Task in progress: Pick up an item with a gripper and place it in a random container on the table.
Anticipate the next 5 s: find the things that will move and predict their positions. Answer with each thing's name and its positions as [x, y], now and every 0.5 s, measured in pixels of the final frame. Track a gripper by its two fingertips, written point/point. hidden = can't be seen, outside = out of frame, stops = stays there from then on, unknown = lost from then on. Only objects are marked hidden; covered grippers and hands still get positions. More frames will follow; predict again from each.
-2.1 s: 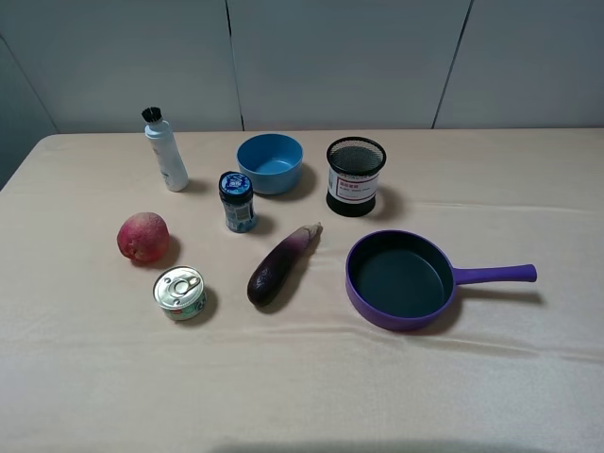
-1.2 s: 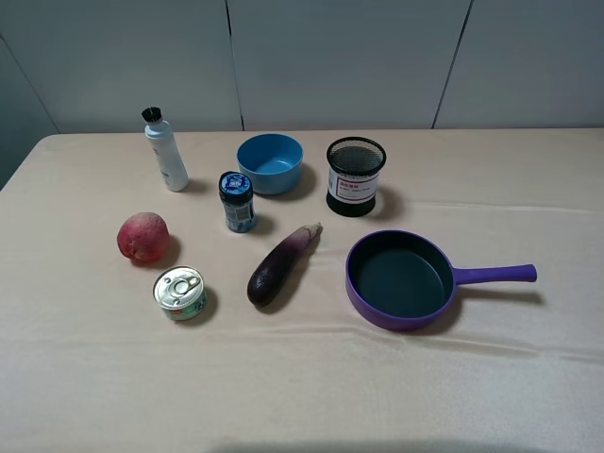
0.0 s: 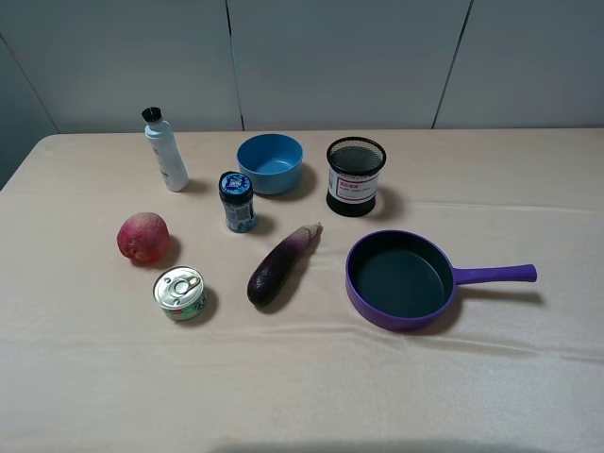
black robot gripper: outside outside outside [493, 255]/[564, 179] [368, 264]/[426, 187] [265, 241]/[320, 155] [205, 216]/[250, 139] [168, 201]/[209, 130] [145, 192]/[187, 126] [123, 183]/[165, 122] [109, 193]/[149, 136]

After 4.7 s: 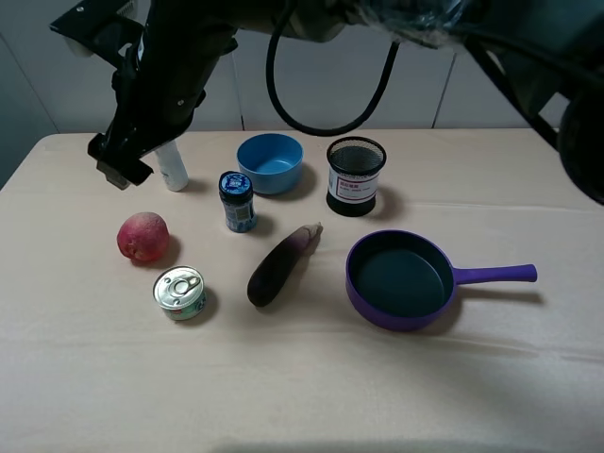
red peach: [143, 237] [143, 237] [143, 237] [143, 237] [143, 237] [143, 237] [143, 237] [143, 237] [142, 239] [142, 238] [134, 221]
black robot gripper: [113, 179]/[156, 121] [105, 204]/[145, 148] [94, 222]/[134, 167] [98, 238]/[137, 184] [108, 253]/[143, 199] [114, 260]/[149, 206] [121, 266]/[154, 212] [126, 272]/[158, 219] [126, 272]/[151, 226] [126, 271]/[151, 225] [115, 255]/[142, 206]

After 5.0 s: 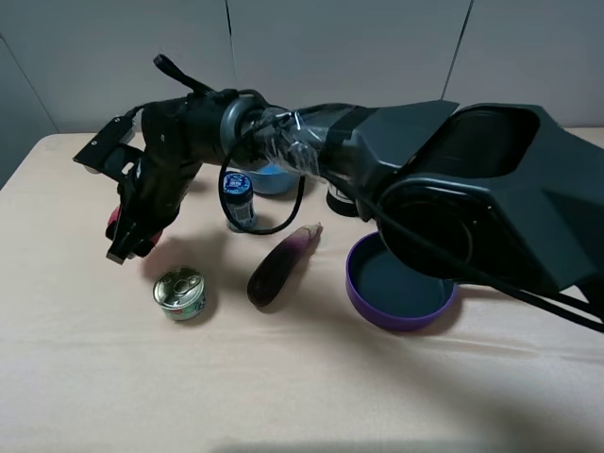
red peach: [135, 225] [124, 184] [155, 167] [224, 170] [296, 178] [363, 210] [389, 246] [389, 257] [390, 266] [388, 264] [393, 287]
black robot gripper: [116, 259]/[142, 210] [102, 217]/[132, 166] [142, 198]/[158, 148] [212, 205]/[228, 150] [285, 215]/[302, 159] [350, 245]/[370, 192] [379, 280]/[398, 232] [379, 291]/[399, 242] [379, 301]/[399, 251] [377, 300]/[398, 249] [375, 304]/[401, 243]

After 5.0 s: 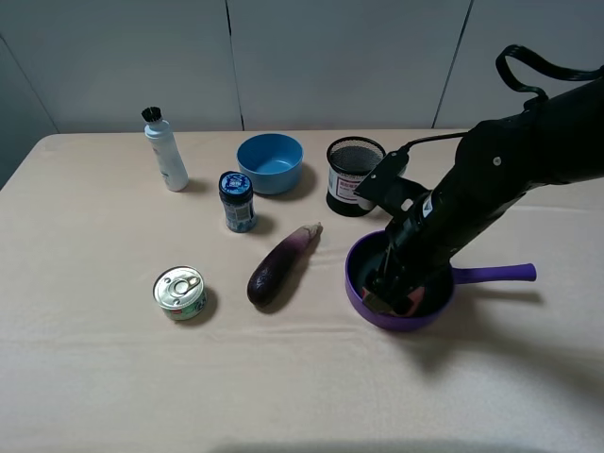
black robot gripper: [375, 305]/[402, 243] [373, 310]/[405, 241] [371, 305]/[403, 235] [400, 295]/[433, 222] [454, 271]/[497, 199] [556, 237]/[585, 164] outside outside outside outside outside

